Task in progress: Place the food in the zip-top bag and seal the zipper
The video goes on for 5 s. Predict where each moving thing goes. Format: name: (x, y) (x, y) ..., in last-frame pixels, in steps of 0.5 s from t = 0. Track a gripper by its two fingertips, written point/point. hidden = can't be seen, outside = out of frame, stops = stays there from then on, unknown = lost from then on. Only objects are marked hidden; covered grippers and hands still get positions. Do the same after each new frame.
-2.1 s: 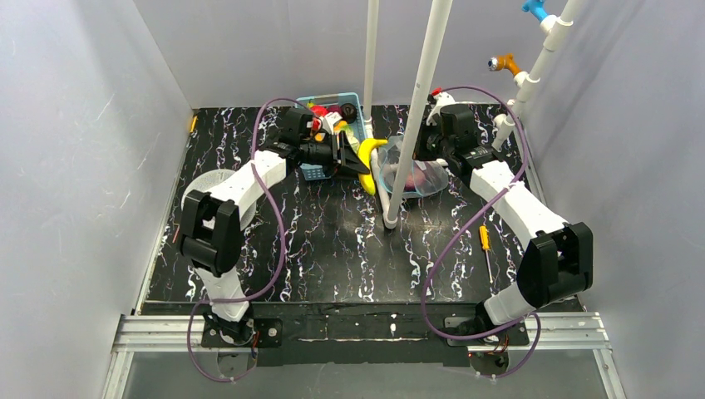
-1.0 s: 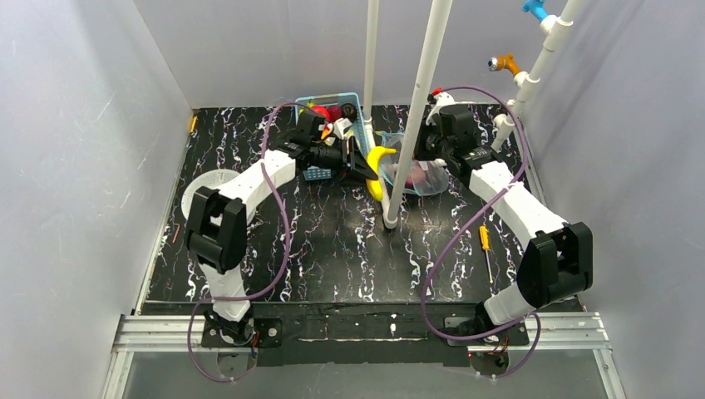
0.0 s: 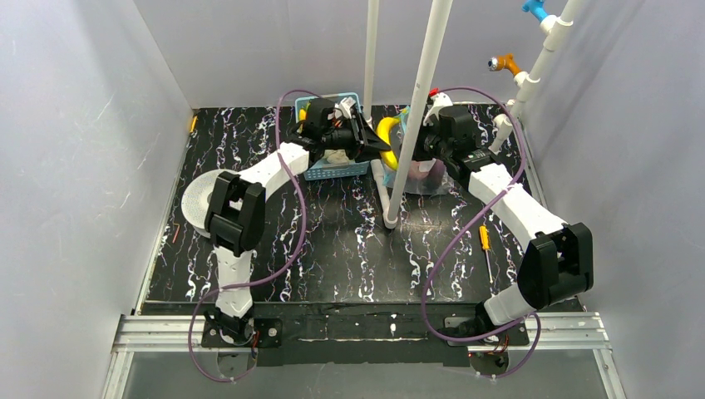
clear zip-top bag: (422, 163) (425, 171) (425, 172) (422, 171) (415, 172) (412, 172) (409, 173) stops
yellow banana: (387, 142) (393, 153) (394, 152) (387, 157) (379, 152) (380, 152) (388, 161) (391, 173) (390, 175) (392, 174) (396, 169)
pinkish red onion: (416, 171) (419, 179) (418, 182) (416, 184) (412, 189) stops
purple eggplant: (436, 173) (438, 177) (438, 179) (437, 180) (432, 183) (430, 183) (428, 185) (426, 186) (426, 186) (425, 188) (420, 191)
robot's left gripper: (387, 153)/(391, 149) (388, 165)/(394, 164) (392, 163)/(398, 160) (383, 166)/(389, 166) (373, 154)/(378, 155) (380, 167)/(385, 167) (381, 169)/(391, 169) (361, 161)/(375, 162) (363, 171)/(375, 168) (386, 171)/(386, 171) (392, 168)/(392, 168)
robot's right gripper: (403, 145)/(403, 145) (403, 147)/(403, 147) (401, 148)/(401, 148) (397, 151)/(397, 151) (391, 155)/(391, 155) (389, 155)/(389, 155) (389, 153)/(389, 153) (391, 152)/(391, 152) (391, 152)/(391, 152) (392, 151)/(392, 151) (397, 148)/(397, 148)

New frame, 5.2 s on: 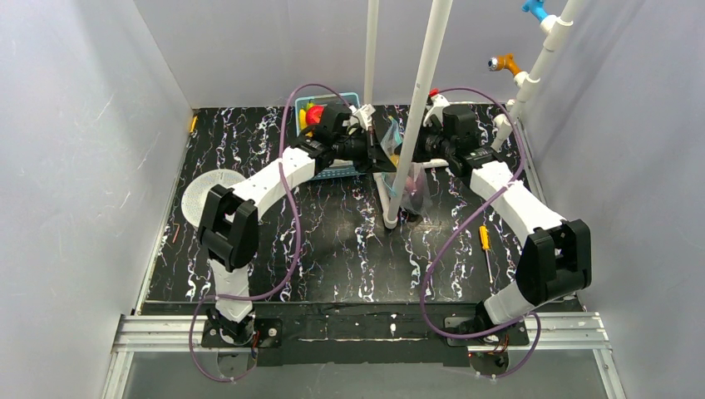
red tomato: (317, 115) (317, 115) (317, 115) (317, 115) (317, 115) (317, 115) (317, 112) (339, 121) (369, 151) (380, 170) (393, 173)
purple eggplant: (419, 192) (421, 189) (425, 188) (430, 186) (436, 183) (438, 182) (439, 182) (436, 183) (431, 187) (426, 190) (423, 192)
robot's left gripper: (398, 168)/(398, 168) (383, 173)/(383, 173) (366, 172)/(379, 169) (316, 147)/(330, 142) (311, 133)/(328, 131) (305, 118)/(330, 114) (311, 118)/(328, 116) (329, 106)/(344, 102) (380, 155)/(390, 147) (376, 169)/(389, 161) (376, 168)/(395, 160)
robot's right gripper: (398, 148)/(398, 148) (402, 146)/(402, 146) (411, 145)/(411, 145) (414, 144)/(414, 144) (410, 147)/(410, 147) (409, 147)/(409, 147) (408, 148)/(408, 148) (403, 150)/(403, 150) (397, 155)/(397, 155) (396, 145)/(396, 145) (396, 147)/(396, 147)

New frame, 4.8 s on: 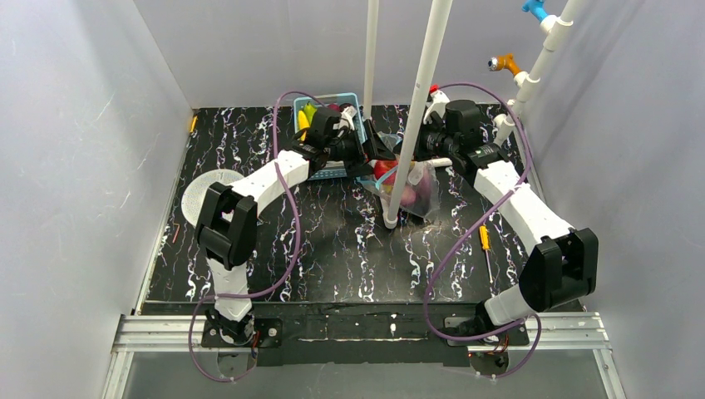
yellow banana: (304, 129) (304, 129) (304, 129) (304, 129) (304, 129) (303, 129) (302, 129) (302, 129) (302, 129) (302, 126) (331, 130)
red tomato: (386, 171) (405, 176) (410, 176) stops
robot's left gripper: (378, 167)/(396, 159) (365, 159)/(387, 154) (314, 139)/(341, 135) (312, 135)/(329, 139) (308, 140)/(320, 151) (306, 144)/(314, 154) (303, 146)/(307, 152) (303, 146)/(308, 153) (304, 152)/(305, 154) (306, 153)/(307, 154) (321, 133)/(322, 133)

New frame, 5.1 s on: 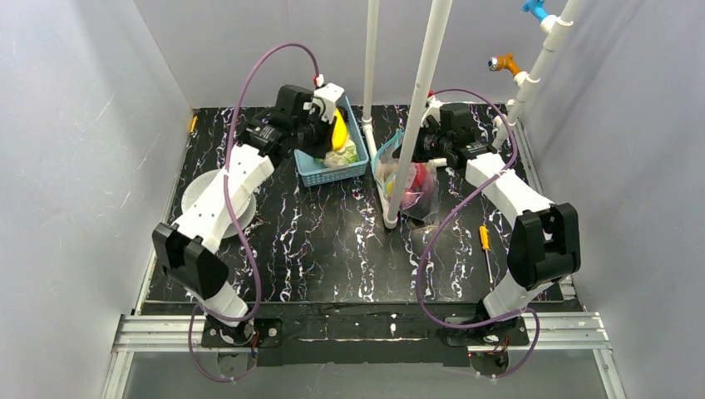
yellow banana: (339, 131) (377, 171) (378, 185) (381, 171) (384, 176) (379, 173) (378, 173) (386, 166) (391, 166) (397, 165) (402, 165)
red tomato: (415, 176) (416, 176) (404, 175) (402, 176) (403, 176) (401, 176) (401, 176) (406, 175) (409, 175) (413, 175) (416, 175)
robot's left gripper: (334, 141)/(334, 142) (364, 181)/(364, 181) (368, 190)/(369, 190) (379, 177)/(380, 177) (383, 174)/(391, 179) (358, 163)/(372, 170) (360, 172)/(367, 173) (391, 158)/(391, 158) (378, 165)/(378, 165) (384, 161)/(384, 161) (389, 153)/(397, 151)
robot's right gripper: (396, 152)/(396, 152) (393, 151)/(393, 151) (384, 155)/(384, 155) (383, 154)/(383, 154) (384, 152)/(384, 152) (383, 153)/(383, 153) (383, 153)/(383, 153) (392, 148)/(392, 148) (404, 147)/(404, 147) (406, 146)/(406, 146) (421, 136)/(421, 136)

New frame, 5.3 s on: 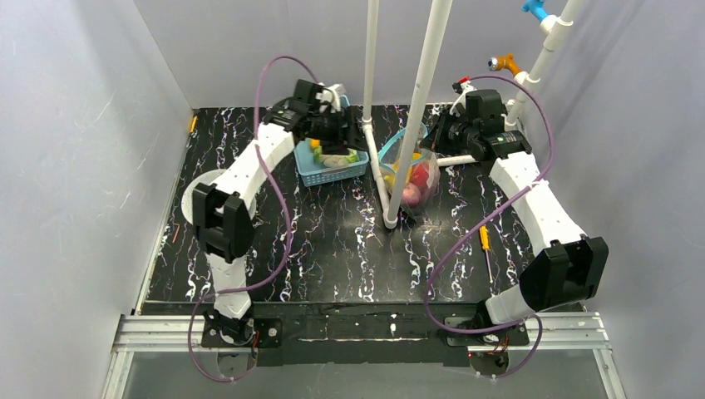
yellow banana: (405, 164) (405, 166) (405, 166) (405, 168) (405, 170) (409, 173) (412, 174) (410, 174) (409, 175) (408, 177) (407, 181)
red tomato: (418, 175) (420, 176) (420, 177) (420, 178) (418, 181) (426, 184) (431, 185) (427, 185) (425, 186) stops
magenta sweet potato: hidden (326, 117) hidden hidden (317, 127) (313, 131) (312, 135) hidden hidden (304, 108) (335, 135)
blue plastic basket: (327, 139) (327, 139) (326, 138) (327, 135) (323, 141) (319, 147) (317, 149) stops
dark round fruit: hidden (339, 113) (337, 113) (339, 108) (336, 115) (330, 122) (325, 123) (324, 123) (320, 123) stops
pinkish red onion: (411, 195) (411, 196) (410, 198) (411, 199) (410, 202) (411, 205) stops
purple eggplant: (425, 191) (427, 192) (427, 193) (428, 195) (428, 198) (432, 203) stops
robot's left gripper: (352, 147)/(367, 146) (307, 128)/(328, 122) (311, 123)/(325, 113) (321, 117)/(335, 106) (321, 124)/(322, 124) (306, 160)/(308, 159) (301, 136)/(315, 130) (302, 140)/(318, 128) (309, 135)/(315, 128) (303, 124)/(312, 119) (340, 150)/(346, 149)
robot's right gripper: (423, 142)/(423, 142) (424, 146)/(424, 146) (423, 148)/(423, 148) (423, 152)/(423, 152) (422, 153)/(422, 153) (423, 153)/(423, 153) (423, 151)/(423, 151) (422, 152)/(422, 152) (420, 154)/(420, 154) stops

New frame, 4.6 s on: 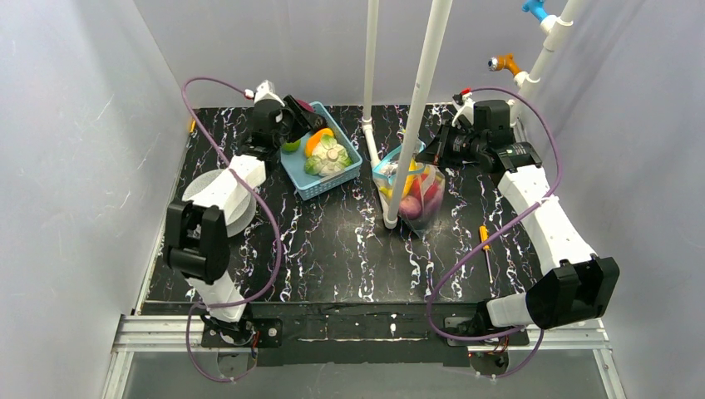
clear zip-top bag: (410, 187) (409, 187) (402, 182) (401, 183) (401, 184) (413, 184) (436, 212) (411, 246) (364, 237) (361, 240) (359, 246)
yellow banana: (395, 191) (395, 193) (389, 195) (389, 194) (390, 194) (399, 187) (423, 214) (399, 254) (350, 245) (347, 247) (348, 255)
yellow banana: (408, 179) (407, 182) (395, 174) (394, 173) (394, 173) (412, 169) (432, 199) (401, 242) (355, 234) (351, 235) (350, 241)
red tomato: (423, 187) (423, 190) (416, 185) (416, 185) (415, 184) (426, 190) (448, 216) (419, 244) (370, 233) (365, 235) (363, 240)
magenta sweet potato: (304, 108) (346, 144) (376, 160) (388, 172) (402, 181) (415, 184) (440, 214) (414, 245) (368, 232) (363, 234) (362, 239)
pinkish red onion: (409, 208) (409, 209) (407, 205) (407, 204) (407, 204) (410, 203) (434, 233) (418, 268) (373, 261) (369, 263) (368, 268)
purple eggplant: (431, 206) (431, 206) (424, 201) (424, 199) (424, 199) (429, 205) (455, 232) (434, 263) (383, 254) (381, 258) (380, 262)
robot's left gripper: (307, 119)/(317, 115) (344, 157)/(349, 156) (370, 170)/(372, 170) (384, 183)/(387, 179) (379, 186)/(388, 180) (361, 175)/(373, 173) (341, 178)/(356, 178) (333, 210)/(344, 212) (333, 216)/(342, 219) (332, 216)/(340, 217) (339, 225)/(344, 226)
robot's right gripper: (419, 156)/(419, 156) (414, 155)/(414, 155) (402, 151)/(402, 151) (397, 153)/(397, 153) (398, 152)/(398, 152) (417, 152)/(417, 152) (454, 175)/(454, 175) (411, 222)/(411, 222) (369, 202)/(369, 202) (363, 211)/(363, 211) (358, 217)/(358, 217)

